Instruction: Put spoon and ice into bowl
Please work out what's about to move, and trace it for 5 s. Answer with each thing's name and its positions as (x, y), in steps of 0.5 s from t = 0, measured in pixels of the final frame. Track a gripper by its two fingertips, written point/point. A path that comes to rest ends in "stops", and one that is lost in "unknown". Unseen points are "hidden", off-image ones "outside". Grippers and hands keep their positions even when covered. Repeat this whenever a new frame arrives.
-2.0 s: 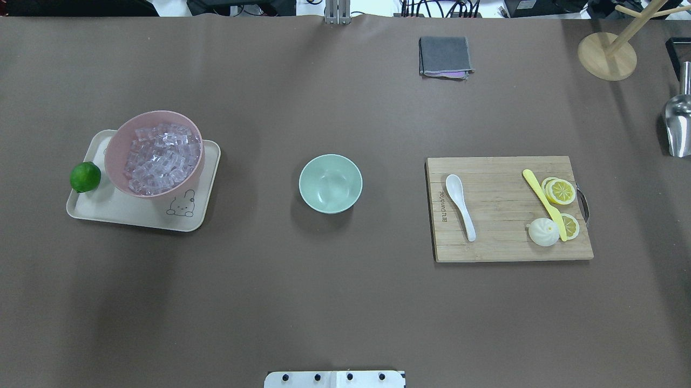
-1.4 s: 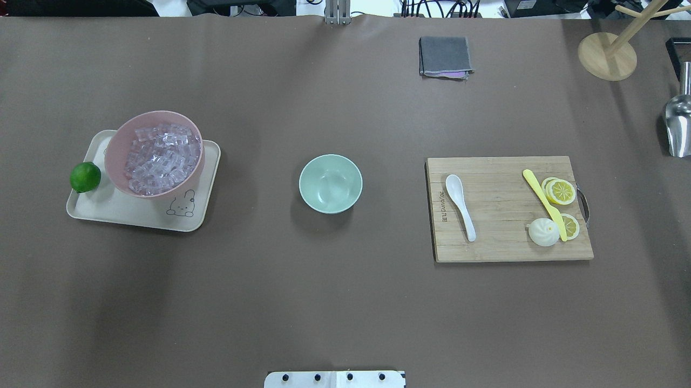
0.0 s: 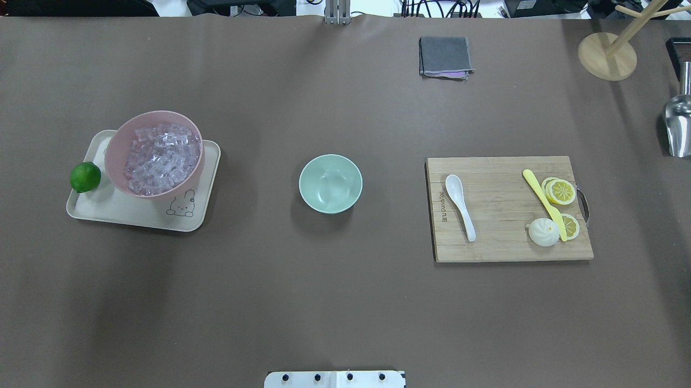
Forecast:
robot's left gripper: outside outside outside outside outside (12, 56)/(50, 70) (72, 77)/(109, 87) (140, 115)/(178, 120) (152, 129)/(188, 135) (151, 134)/(184, 139) (159, 137)/(180, 141)
robot's right gripper: outside outside outside outside outside outside outside outside outside stops

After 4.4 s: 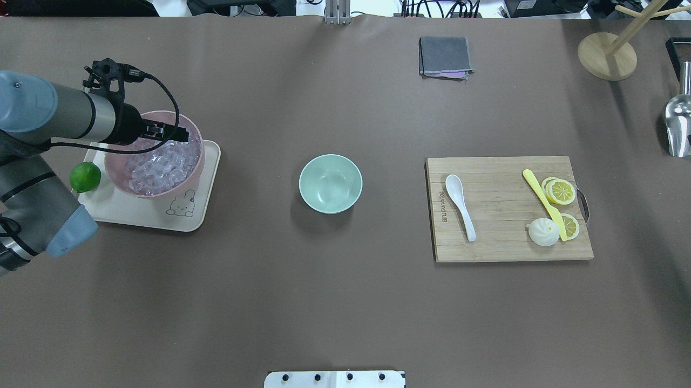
clear ice cube: (177, 157) (177, 157) (177, 157) (182, 157) (184, 157) (182, 155) (175, 131) (176, 107) (234, 97) (290, 123) (311, 141)
robot's left gripper: (151, 133)/(185, 139) (159, 137)/(180, 141) (159, 138)/(181, 142) (166, 146)/(187, 151) (172, 149)/(186, 152) (174, 151)/(186, 153) (162, 130)/(174, 132) (167, 98)/(179, 98) (227, 87)/(240, 84) (286, 121)/(299, 118) (304, 137)/(317, 134)
robot's right gripper: (690, 140)/outside (690, 139)/outside (690, 140)/outside (690, 138)/outside (690, 139)/outside (690, 138)/outside (687, 127)/outside (656, 126)/outside (546, 132)/(585, 133) (459, 179)/(499, 174) (445, 208)/(479, 199)

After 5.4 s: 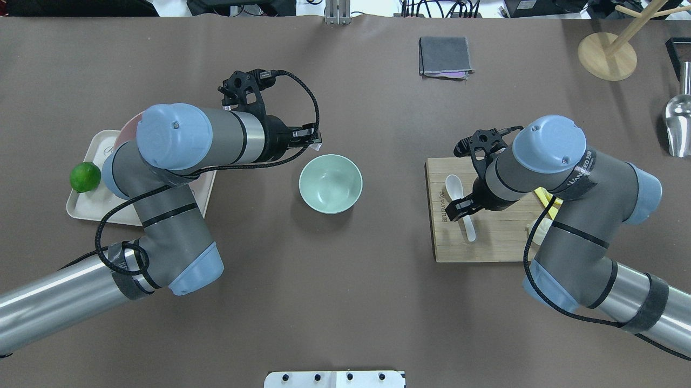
clear ice cube: (316, 145) (316, 146) (316, 147) (315, 148) (316, 156) (320, 184) (320, 195) (320, 195) hidden hidden hidden
white spoon: (460, 205) (460, 205) (460, 205) (460, 204) (454, 195) (442, 181) (418, 176) (379, 187) (355, 195) (336, 200) (333, 198)
robot's left gripper: (306, 139)/(319, 137) (306, 140)/(319, 137) (305, 141)/(318, 139) (305, 141)/(318, 139) (310, 157)/(323, 155) (311, 177)/(332, 175) (278, 141)/(317, 139) (182, 78)/(225, 85) (100, 55)/(143, 63) (87, 56)/(129, 65) (84, 53)/(126, 62)
robot's right gripper: (454, 216)/(483, 205) (457, 217)/(479, 209) (460, 216)/(472, 212) (460, 214)/(466, 212) (457, 198)/(464, 196) (444, 188)/(451, 186) (419, 188)/(426, 186) (381, 198)/(388, 197) (342, 204)/(349, 202) (331, 200)/(339, 198) (326, 179)/(361, 173)

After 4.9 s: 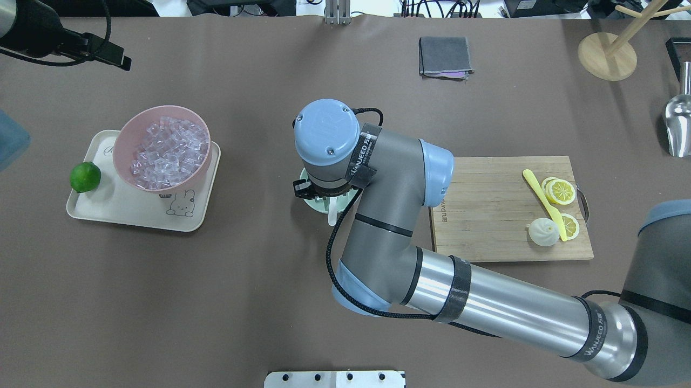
robot's left gripper: (85, 55)/(128, 63) (61, 58)/(102, 67) (19, 79)/(60, 89) outside/(18, 117) outside outside outside outside outside stops
robot's right gripper: (324, 188)/(349, 183) (390, 159)/(436, 150) (540, 153)/(584, 139) (655, 143)/outside outside outside outside outside stops

